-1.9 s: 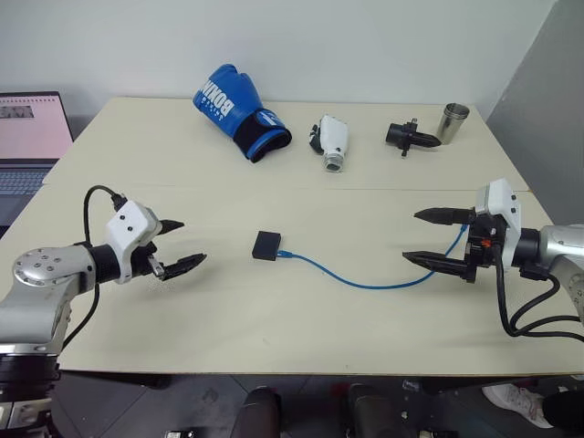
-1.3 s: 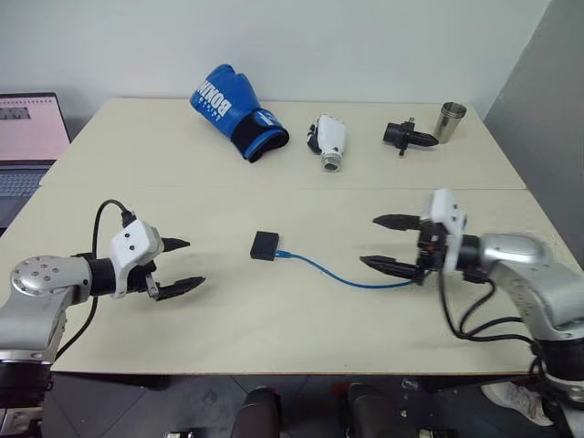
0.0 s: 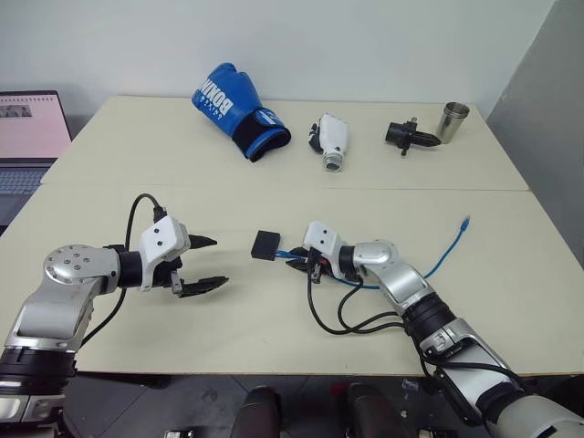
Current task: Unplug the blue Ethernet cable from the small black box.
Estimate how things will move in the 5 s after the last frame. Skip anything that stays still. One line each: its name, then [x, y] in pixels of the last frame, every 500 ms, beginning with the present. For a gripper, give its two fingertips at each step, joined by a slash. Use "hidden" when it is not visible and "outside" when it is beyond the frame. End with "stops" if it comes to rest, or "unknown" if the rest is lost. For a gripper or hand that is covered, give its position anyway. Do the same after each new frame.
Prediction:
small black box: [266, 245] [262, 233] [258, 215] [260, 215] [261, 214] [265, 215] [272, 218] [278, 221] [280, 218] stops
blue Ethernet cable: [381, 281] [380, 271] [380, 257] [380, 258] [381, 259] [383, 260] [385, 264] [386, 268] stops
left gripper: [217, 243]/[229, 278] [235, 234]/[243, 256] [256, 224]/[261, 229] [257, 223]/[262, 227] [258, 222]/[262, 226] [260, 223]/[264, 225] [266, 225]/[269, 229] [271, 226]/[274, 232] [273, 225]/[275, 229] stops
right gripper: [288, 252]/[286, 263] [289, 238]/[288, 245] [290, 218]/[291, 225] [288, 215]/[288, 226] [286, 212]/[285, 227] [286, 213]/[286, 234] [298, 214]/[295, 232] [309, 216]/[302, 233] [306, 220]/[300, 233] [302, 221]/[297, 233] [301, 220]/[297, 233]

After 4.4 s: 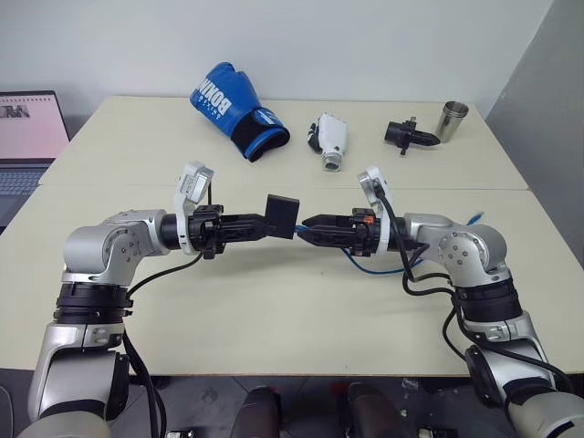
small black box: [282, 216] [284, 215] [284, 215] [269, 209] [254, 203] [252, 208] [245, 198] [221, 201] [211, 216] stops
blue Ethernet cable: [388, 266] [389, 267] [389, 267] [392, 272] [396, 276] [411, 266] [423, 255] stops
left gripper: [275, 224]/[276, 228] [276, 222]/[278, 226] [276, 222]/[278, 226] [262, 216]/[265, 220] [248, 210]/[252, 214] [248, 214]/[251, 219] [242, 204]/[246, 209] [220, 205]/[227, 209] [209, 220]/[218, 224] [204, 226]/[226, 233] [185, 226]/[216, 240]
right gripper: [302, 222]/[297, 234] [301, 220]/[297, 233] [300, 221]/[297, 233] [310, 222]/[307, 230] [321, 222]/[318, 228] [344, 204]/[342, 209] [349, 185]/[338, 202] [326, 199]/[312, 229] [315, 209]/[303, 242] [313, 207]/[301, 240] [312, 203]/[300, 237]

